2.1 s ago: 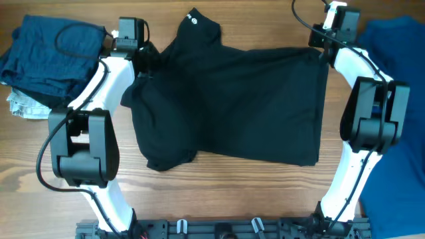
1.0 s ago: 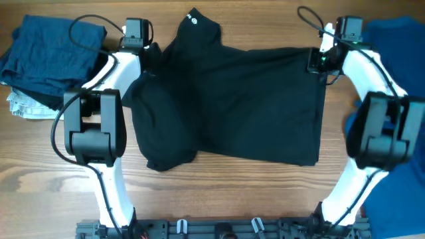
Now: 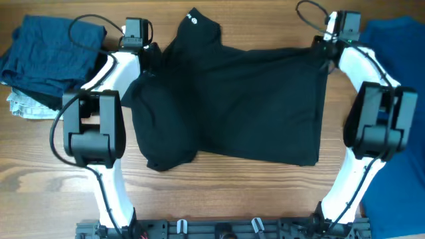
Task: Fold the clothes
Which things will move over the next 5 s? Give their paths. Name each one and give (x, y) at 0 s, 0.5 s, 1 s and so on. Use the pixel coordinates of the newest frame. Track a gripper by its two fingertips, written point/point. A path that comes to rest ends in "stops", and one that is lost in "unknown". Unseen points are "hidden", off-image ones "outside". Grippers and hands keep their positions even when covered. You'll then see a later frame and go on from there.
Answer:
robot's left gripper: (146, 60)/(155, 56) (132, 64)/(159, 50) (132, 64)/(159, 50) (132, 64)/(159, 50) (132, 64)/(159, 50) (132, 64)/(159, 50) (132, 64)/(159, 50) (132, 64)/(159, 50) (132, 64)/(159, 50) (132, 70)/(160, 57) (119, 93)/(151, 75)
robot's right gripper: (321, 48)/(322, 48) (325, 67)/(333, 69) (317, 76)/(323, 78) (317, 74)/(323, 76) (312, 74)/(317, 75) (317, 77)/(317, 77) (318, 77)/(318, 77) (333, 71)/(333, 71) (332, 77)/(339, 80) (349, 77)/(360, 83) (333, 117)/(347, 125)

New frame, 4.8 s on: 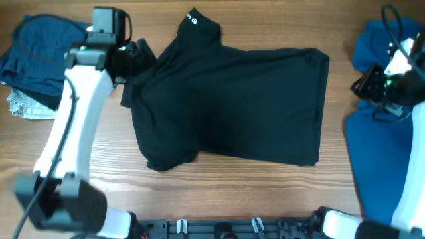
black t-shirt: (224, 100) (224, 100) (224, 100) (224, 100) (224, 100) (224, 100) (224, 100) (224, 97) (226, 87) (228, 78) (228, 78)
robot's left gripper: (118, 76)/(148, 59) (132, 112)/(161, 94) (147, 142)/(171, 122) (142, 167)/(169, 148) (152, 174)/(169, 163) (161, 159)/(163, 158) (159, 158)/(162, 156) (155, 159)/(156, 159) (145, 115)/(145, 115) (155, 77)/(155, 77) (132, 82)/(152, 72)
robot's right gripper: (354, 88)/(365, 94) (312, 141)/(327, 151) (303, 148)/(321, 164) (301, 148)/(317, 162) (304, 146)/(315, 156) (303, 152)/(315, 162) (302, 156)/(312, 165) (309, 154)/(310, 154) (323, 125)/(324, 125) (321, 94)/(321, 94) (313, 81)/(324, 87)

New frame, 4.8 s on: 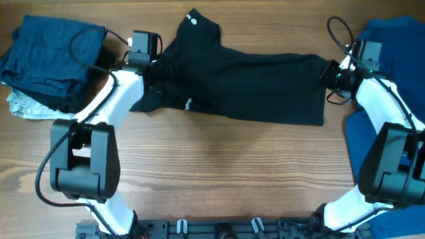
robot's left gripper: (148, 75)/(172, 66) (136, 100)/(136, 100) (136, 94)/(136, 94) (129, 89)/(129, 89) (117, 63)/(120, 62) (87, 67)/(116, 49) (87, 67)/(116, 49) (87, 67)/(116, 49) (88, 67)/(116, 49) (87, 61)/(115, 42) (141, 42)/(168, 35)
robot's right gripper: (319, 73)/(333, 81) (310, 92)/(310, 92) (305, 109)/(306, 109) (318, 103)/(319, 103) (323, 82)/(324, 82) (194, 75)/(202, 67) (182, 101)/(190, 86) (195, 76)/(195, 75) (201, 63)/(210, 57) (246, 36)/(264, 32) (317, 55)/(329, 57)

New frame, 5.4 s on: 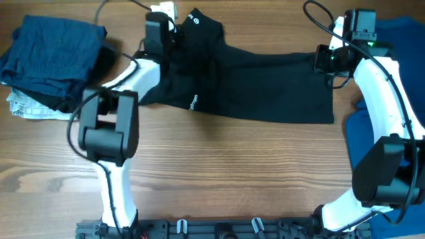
black t-shirt: (228, 78) (226, 77) (222, 76) (220, 75) (220, 75) (220, 75) (220, 75) (220, 76) (219, 81) (219, 91) (219, 93)
robot's left gripper: (179, 28)/(185, 28) (174, 45)/(176, 44) (149, 46)/(160, 44) (147, 19)/(167, 15) (157, 17)/(176, 15) (162, 23)/(173, 22) (166, 27)/(166, 27) (159, 21)/(159, 21) (148, 31)/(148, 31) (146, 81)/(146, 81) (136, 101)/(136, 101)
robot's right gripper: (315, 62)/(329, 64) (315, 65)/(328, 67) (310, 64)/(325, 65) (303, 47)/(320, 49) (299, 49)/(315, 52) (302, 53)/(308, 53) (305, 51)/(306, 51) (305, 52)/(305, 53) (303, 56)/(303, 56) (306, 89)/(306, 89) (308, 108)/(308, 108)

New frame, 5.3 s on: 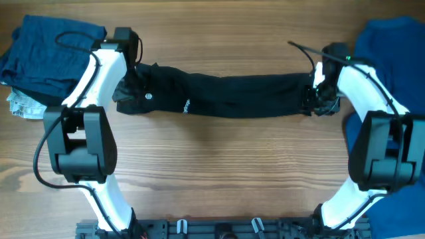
robot's left gripper: (134, 101)/(136, 101) (171, 81)/(174, 80) (155, 87)/(156, 87) (125, 91)/(138, 84) (135, 94)/(145, 89) (144, 93)/(145, 92) (130, 80)/(140, 75) (131, 56)/(146, 50) (100, 57)/(117, 49) stops
robot's right gripper: (302, 109)/(316, 111) (291, 96)/(291, 96) (297, 109)/(298, 109) (298, 110)/(300, 111) (298, 110)/(300, 111) (297, 110)/(300, 111) (297, 110)/(301, 111) (252, 72)/(255, 71) (203, 90)/(203, 89) (194, 91)/(202, 86) (191, 98)/(198, 91)

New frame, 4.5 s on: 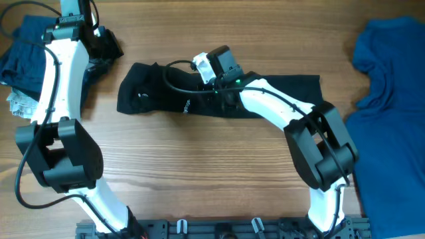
black t-shirt: (219, 94) (216, 96) (213, 97) (210, 99) (210, 100) (211, 101) (212, 101) (221, 100) (233, 99) (244, 98) (224, 96)
robot's left gripper: (100, 59)/(117, 51) (100, 59)/(117, 51) (100, 59)/(117, 51) (113, 54)/(126, 48) (162, 72)/(165, 71) (151, 72)/(154, 71) (146, 55)/(154, 51) (112, 62)/(127, 51) (111, 65)/(125, 55) (107, 73)/(121, 63) (107, 76)/(122, 65)
robot's right gripper: (194, 91)/(202, 86) (191, 98)/(198, 91) (192, 100)/(193, 100) (195, 91)/(211, 81) (276, 102)/(276, 102) (286, 110)/(286, 110) (297, 85)/(316, 89) (302, 102)/(320, 106) (310, 101)/(311, 101) (342, 87)/(343, 87) (262, 72)/(263, 72)

